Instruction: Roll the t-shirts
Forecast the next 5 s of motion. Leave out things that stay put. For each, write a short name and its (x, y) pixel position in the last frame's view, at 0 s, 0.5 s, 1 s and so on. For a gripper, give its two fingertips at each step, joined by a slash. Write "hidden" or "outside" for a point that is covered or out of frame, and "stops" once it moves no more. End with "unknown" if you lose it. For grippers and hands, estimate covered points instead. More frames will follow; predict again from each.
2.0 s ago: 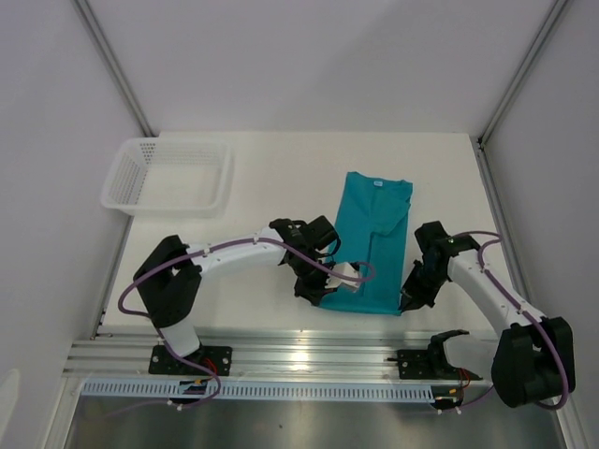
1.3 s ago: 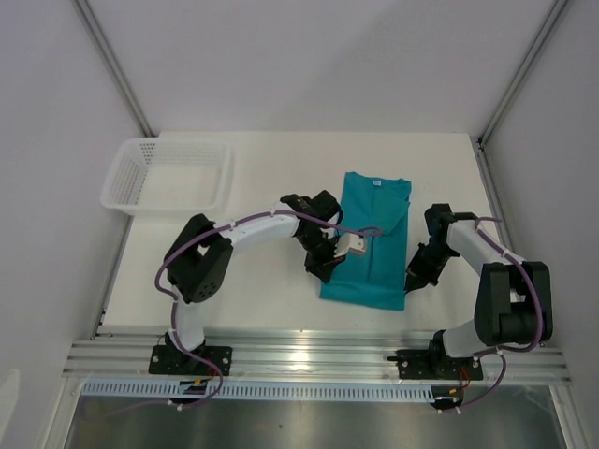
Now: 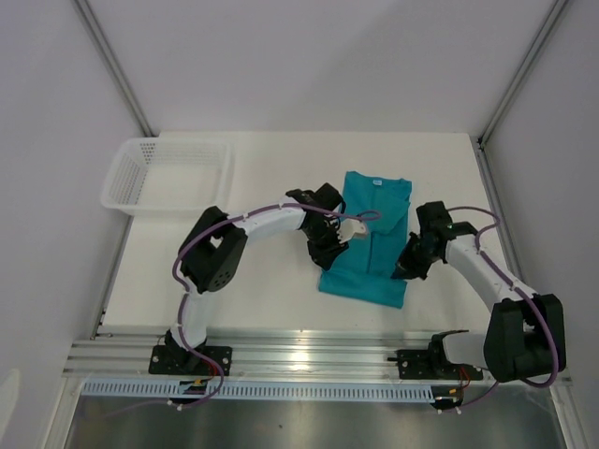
teal t-shirt: (370, 241) (369, 241) (369, 241) (370, 241) (370, 241) (369, 241) (369, 241) (369, 241) (365, 243) (356, 251) (350, 260)
robot's left gripper: (327, 264)/(328, 269) (333, 248)/(336, 254) (327, 289)/(323, 303) (329, 282)/(324, 297) (326, 287)/(326, 287) (326, 289)/(326, 289) (325, 289)/(325, 289) (326, 288)/(326, 288) (324, 290)/(324, 290) (313, 303)/(313, 303) (306, 311)/(306, 311)
robot's right gripper: (393, 276)/(393, 276) (386, 280)/(386, 280) (386, 281)/(386, 281) (389, 280)/(389, 280) (395, 285)/(400, 291) (403, 296)/(408, 307) (399, 297)/(403, 307) (397, 300)/(400, 310) (396, 304)/(396, 304) (392, 307)/(392, 307) (389, 315)/(389, 315)

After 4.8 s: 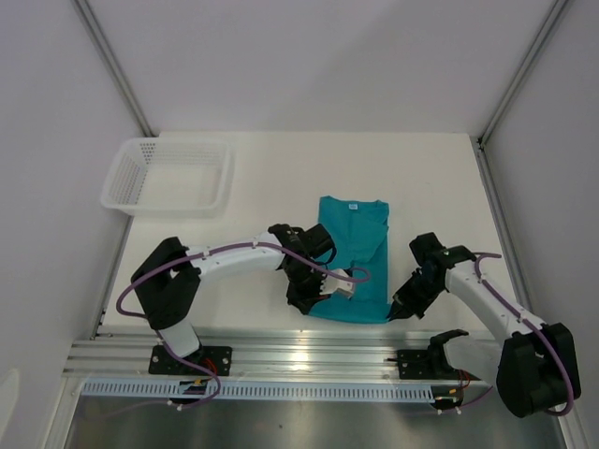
robot's left gripper: (307, 313)/(307, 313) (309, 287)/(309, 287) (311, 277)/(311, 277) (313, 275)/(313, 275) (311, 272)/(311, 272) (310, 262)/(313, 269) (316, 255)/(317, 267) (312, 284)/(309, 298) (312, 290)/(312, 294) stops
robot's right gripper: (389, 318)/(389, 318) (386, 291)/(386, 291) (386, 282)/(386, 283) (388, 262)/(394, 268) (371, 276)/(371, 276) (370, 277)/(370, 277) (370, 279)/(370, 279) (370, 278)/(370, 278) (371, 278)/(371, 278) (386, 290)/(391, 296) (382, 296)/(387, 303)

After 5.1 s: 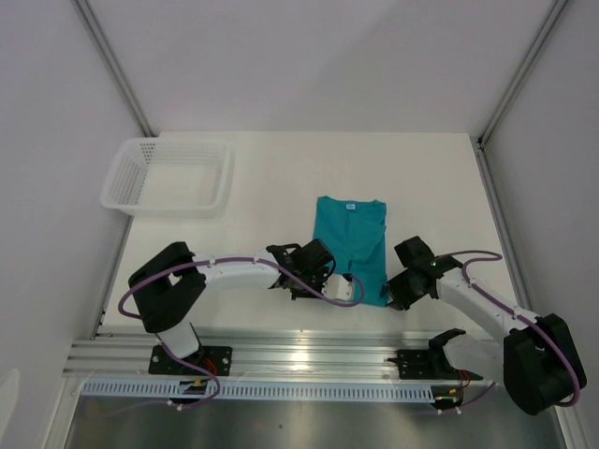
teal t-shirt: (348, 252) (347, 253) (346, 253) (343, 265) (338, 272) (336, 270) (335, 268) stops
robot's left gripper: (310, 292)/(310, 292) (310, 292)/(310, 292) (309, 293)/(309, 293) (303, 305)/(303, 305) (298, 313)/(298, 313) (298, 297)/(298, 297) (297, 288)/(297, 288) (298, 282)/(298, 282) (298, 277)/(299, 278) (302, 260)/(305, 264) (302, 295)/(300, 306)
robot's right gripper: (383, 296)/(388, 303) (383, 297)/(389, 306) (385, 299)/(385, 299) (382, 310)/(382, 310) (378, 317)/(378, 317) (373, 289)/(373, 289) (369, 274)/(373, 278) (370, 264)/(370, 265) (355, 279)/(355, 279) stops

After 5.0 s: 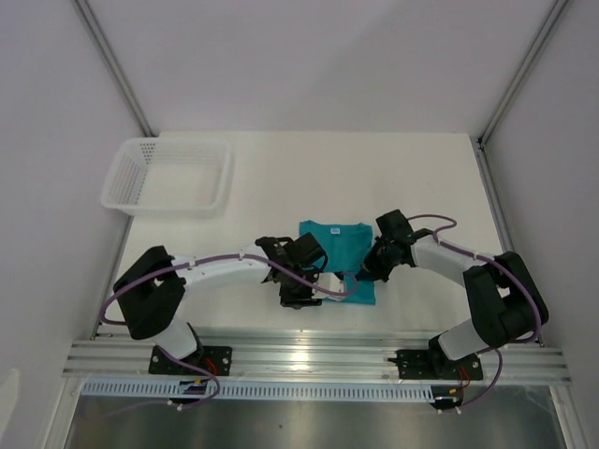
teal t-shirt: (335, 264) (338, 261) (341, 259) (341, 260) (342, 260) (342, 258) (342, 258) (341, 259) (339, 260) (334, 262) (323, 280)
robot's left gripper: (300, 296)/(299, 308) (299, 288)/(297, 304) (294, 285)/(292, 301) (301, 282)/(297, 298) (299, 284)/(299, 285) (297, 276)/(297, 276) (297, 280)/(297, 280) (296, 281)/(296, 281) (296, 283)/(296, 283) (295, 288)/(295, 288) (285, 309)/(285, 309)
robot's right gripper: (356, 277)/(356, 277) (358, 276)/(358, 276) (358, 276)/(358, 276) (360, 278)/(360, 278) (362, 278)/(362, 278) (364, 283)/(372, 287) (364, 295)/(373, 305) (361, 291)/(368, 302) (362, 296)/(368, 306) (367, 298)/(367, 298) (362, 308)/(362, 308)

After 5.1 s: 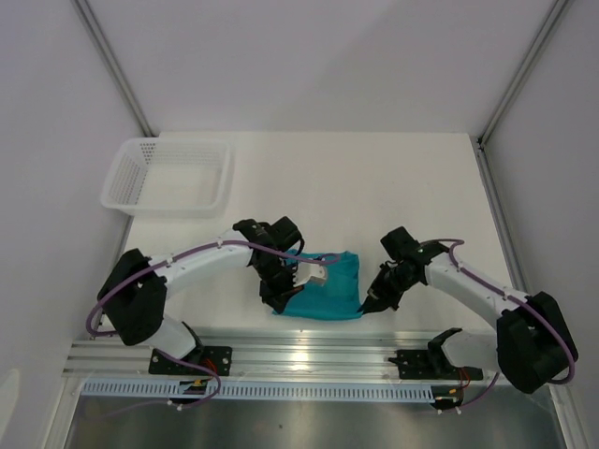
teal t-shirt: (320, 285) (317, 288) (318, 285) (319, 282) (319, 280) (318, 279) (317, 278) (318, 277) (321, 274) (323, 272) (326, 271)
robot's left gripper: (282, 312)/(282, 312) (282, 306)/(282, 306) (282, 292)/(282, 292) (283, 285)/(283, 285) (285, 279)/(285, 279) (285, 277)/(285, 277) (285, 276)/(285, 276) (284, 273)/(286, 274) (290, 251)/(294, 259) (287, 279)/(283, 298) (289, 282)/(287, 291)
robot's right gripper: (360, 312)/(360, 312) (357, 295)/(357, 295) (352, 275)/(360, 281) (350, 260)/(350, 260) (327, 270)/(327, 270) (329, 272)/(329, 272) (314, 278)/(314, 278) (319, 282)/(319, 282) (320, 277)/(320, 277) stops

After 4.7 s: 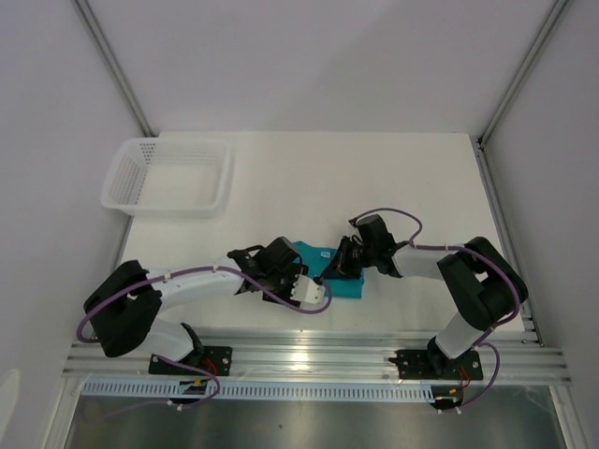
teal t-shirt: (325, 271) (328, 271) (326, 273) (324, 274) (324, 274) (323, 277) (319, 290) (319, 286) stops
robot's left gripper: (289, 277)/(284, 296) (290, 283)/(290, 283) (290, 289)/(290, 289) (290, 294)/(290, 294) (291, 292)/(291, 292) (290, 295)/(290, 295) (287, 309)/(287, 309) (286, 296)/(286, 296) (283, 294)/(283, 294) stops
robot's right gripper: (322, 275)/(322, 275) (326, 276)/(326, 276) (356, 283)/(365, 292) (357, 288)/(365, 298) (363, 297)/(365, 300) (364, 299)/(364, 299) (352, 287)/(363, 294) (343, 273)/(354, 266) (331, 298)/(332, 276) stops

